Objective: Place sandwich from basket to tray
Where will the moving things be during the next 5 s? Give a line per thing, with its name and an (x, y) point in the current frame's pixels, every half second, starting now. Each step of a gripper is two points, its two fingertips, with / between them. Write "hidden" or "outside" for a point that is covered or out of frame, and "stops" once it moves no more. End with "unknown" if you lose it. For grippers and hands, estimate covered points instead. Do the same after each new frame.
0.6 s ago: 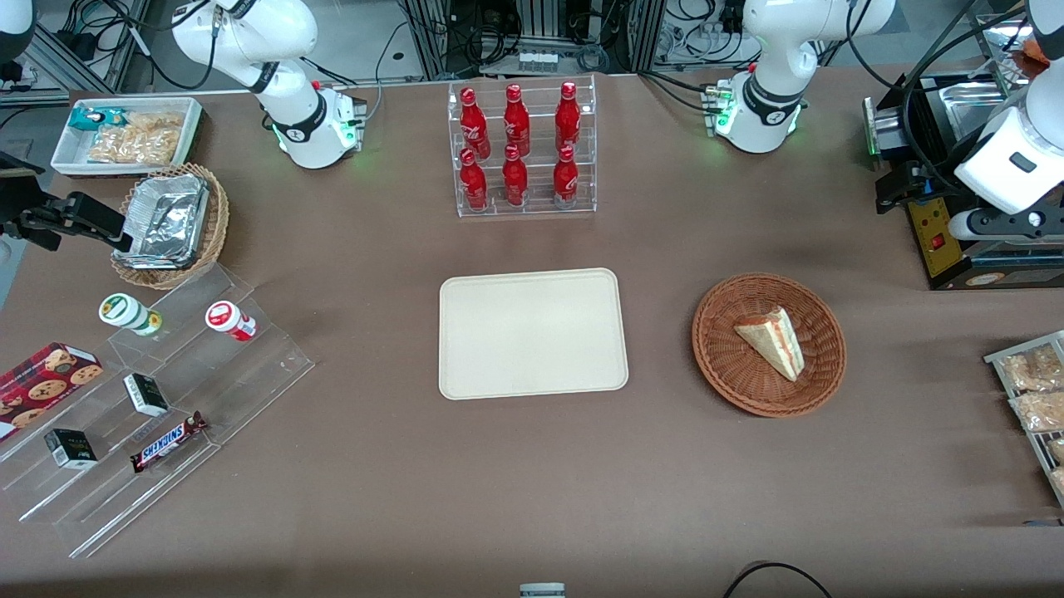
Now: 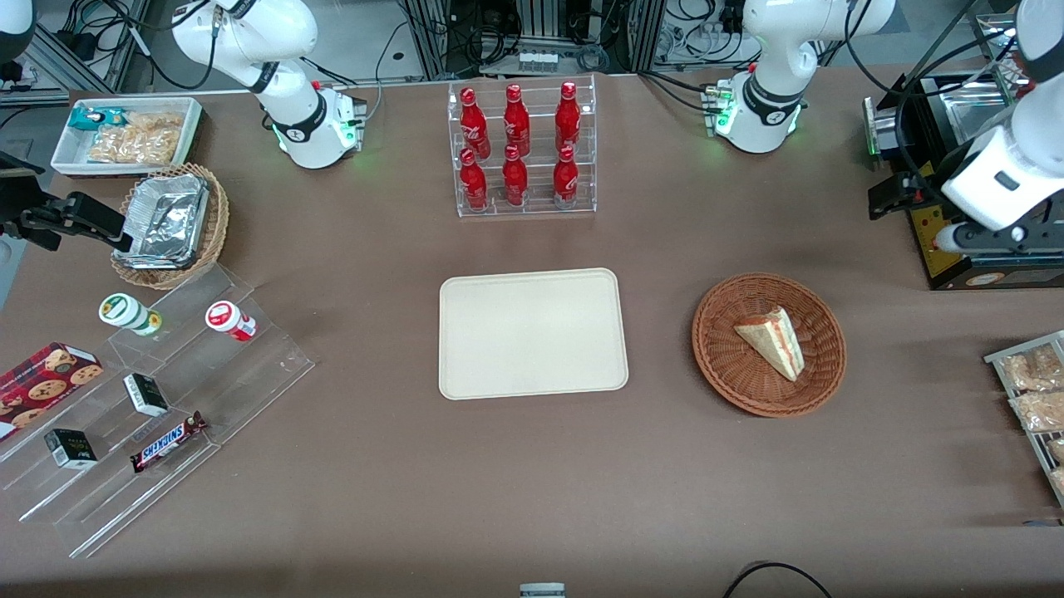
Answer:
triangular sandwich: (771, 342) (771, 342) (771, 342) (771, 342) (771, 342) (772, 344) (766, 347) (729, 347) (656, 346) (590, 340) (552, 336)
gripper: (872, 215)/(939, 214) (837, 261)/(897, 261) (806, 299)/(856, 288) (779, 322)/(814, 294) (766, 335)/(797, 305) (761, 341)/(785, 313) (771, 339)/(777, 332) (725, 329)/(732, 325) (648, 321)/(655, 319) (581, 314)/(588, 312) (540, 312)/(547, 310)

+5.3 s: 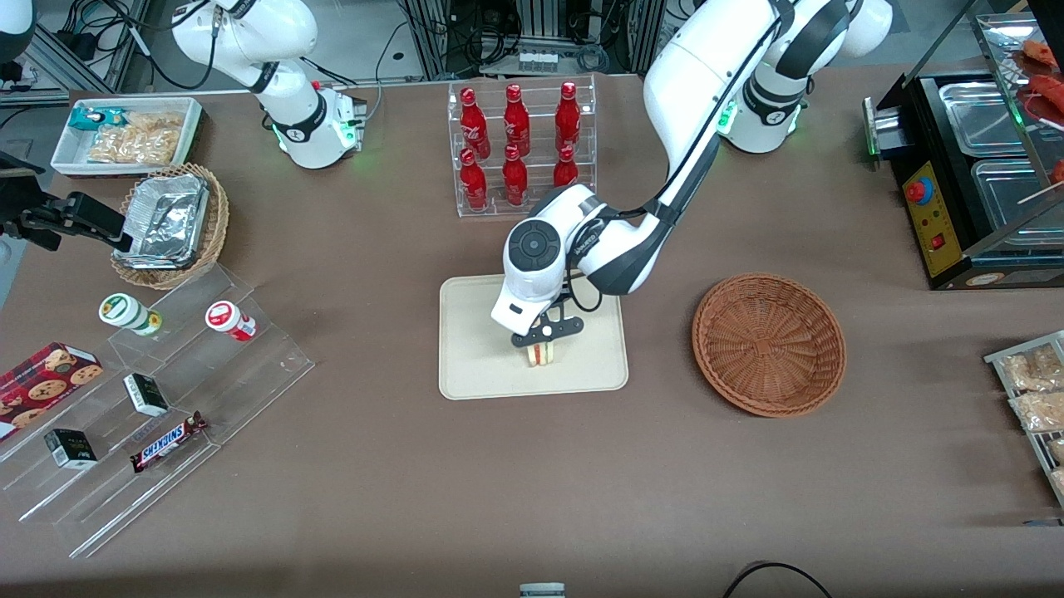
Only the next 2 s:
gripper: (532, 312)/(539, 310) (514, 316)/(547, 308) (550, 314)/(597, 297) (651, 317)/(701, 303) (768, 265)/(826, 259)

